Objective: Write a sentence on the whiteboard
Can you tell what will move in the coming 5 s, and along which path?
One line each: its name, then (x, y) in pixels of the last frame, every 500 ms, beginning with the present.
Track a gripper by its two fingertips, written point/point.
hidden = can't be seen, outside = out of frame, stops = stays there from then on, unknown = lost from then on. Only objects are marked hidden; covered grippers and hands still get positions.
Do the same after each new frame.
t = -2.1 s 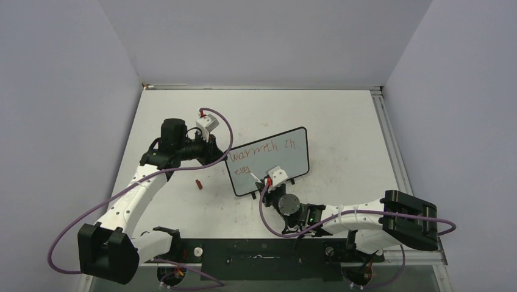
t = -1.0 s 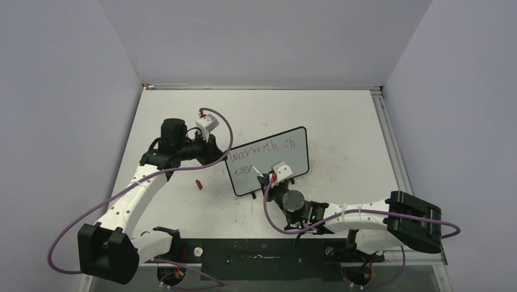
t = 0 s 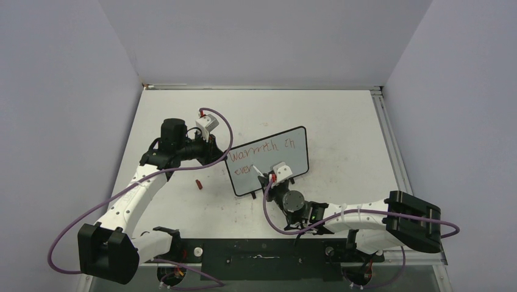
white marker pen: (261, 173) (263, 178) (267, 174) (265, 174) (264, 180) (263, 185) (270, 175) (276, 164) (274, 169) (273, 178) (274, 174)
robot's right gripper: (260, 175)/(263, 173) (263, 179)/(266, 177) (265, 175)/(269, 173) (264, 175)/(267, 173) (264, 180)/(267, 178) (261, 190)/(264, 188) (273, 170)/(277, 169) (275, 165)/(278, 163) (274, 168)/(277, 167) (272, 179)/(276, 178) (274, 174)/(277, 173)

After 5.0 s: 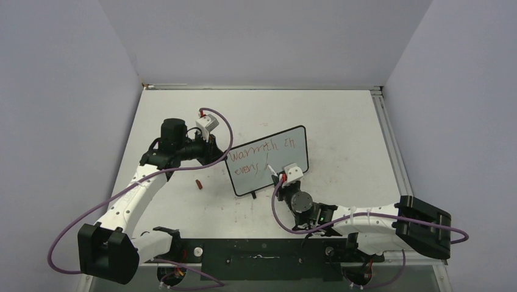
white marker pen: (275, 173) (276, 174) (278, 175) (279, 173) (278, 173) (277, 176) (279, 174) (279, 174) (283, 174) (285, 170) (282, 168)
robot's right gripper: (274, 174)/(277, 173) (274, 177)/(277, 175) (275, 177)/(279, 176) (278, 174)/(281, 172) (276, 173)/(280, 171) (277, 178)/(280, 176) (279, 174)/(282, 172) (279, 175)/(282, 174) (282, 175)/(285, 174) (285, 171)/(288, 170) (281, 169)/(285, 168)

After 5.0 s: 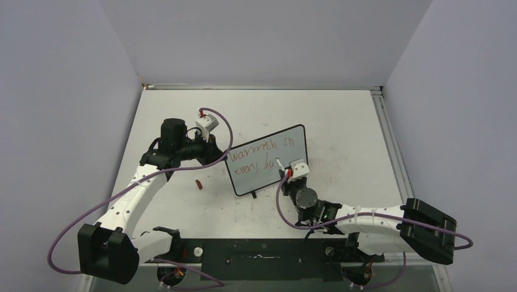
white marker pen: (282, 168) (281, 175) (285, 172) (285, 169) (283, 170) (284, 173) (284, 171) (285, 169) (283, 173) (280, 183) (281, 174)
robot's right gripper: (281, 169)/(284, 168) (280, 176)/(283, 175) (284, 172)/(288, 171) (283, 169)/(287, 168) (280, 171)/(283, 170) (282, 174)/(286, 173) (282, 172)/(286, 171) (284, 170)/(287, 169) (283, 173)/(286, 172) (279, 185)/(282, 184) (281, 173)/(285, 172)

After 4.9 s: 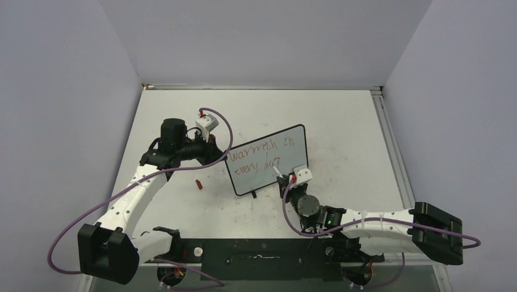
white marker pen: (280, 175) (284, 170) (283, 168) (281, 168) (281, 171) (282, 173) (284, 173) (289, 173) (290, 175) (290, 173) (297, 171)
robot's right gripper: (279, 176)/(282, 175) (283, 170)/(286, 169) (282, 170)/(285, 168) (280, 169)/(284, 168) (280, 172)/(283, 171) (280, 173)/(284, 172) (282, 174)/(285, 173) (288, 174)/(291, 173) (288, 175)/(291, 174) (288, 174)/(291, 173) (295, 172)/(299, 171)

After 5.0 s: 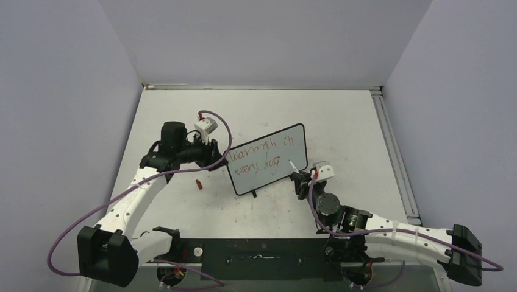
white marker pen: (296, 171) (303, 166) (308, 161) (305, 163) (304, 164) (303, 164) (301, 166) (295, 169) (287, 166) (282, 170) (276, 187)
red marker cap: (199, 185) (199, 185) (199, 185) hidden hidden hidden hidden hidden hidden (245, 202) (249, 208)
robot's left gripper: (222, 157)/(228, 161) (209, 159)/(222, 164) (192, 180)/(204, 173) (194, 189)/(200, 185) (195, 186)/(200, 184) (197, 186)/(201, 184) (197, 185)/(199, 184) (187, 169)/(188, 168) (210, 165)/(212, 166) (244, 207)/(244, 208) (250, 214)/(251, 215)
robot's right gripper: (295, 172)/(298, 171) (300, 167)/(304, 166) (305, 163)/(309, 162) (303, 165)/(306, 164) (301, 166)/(305, 165) (301, 166)/(305, 165) (301, 167)/(304, 165) (293, 172)/(296, 170) (288, 166)/(291, 164) (285, 172)/(286, 170) (277, 196)/(277, 194)

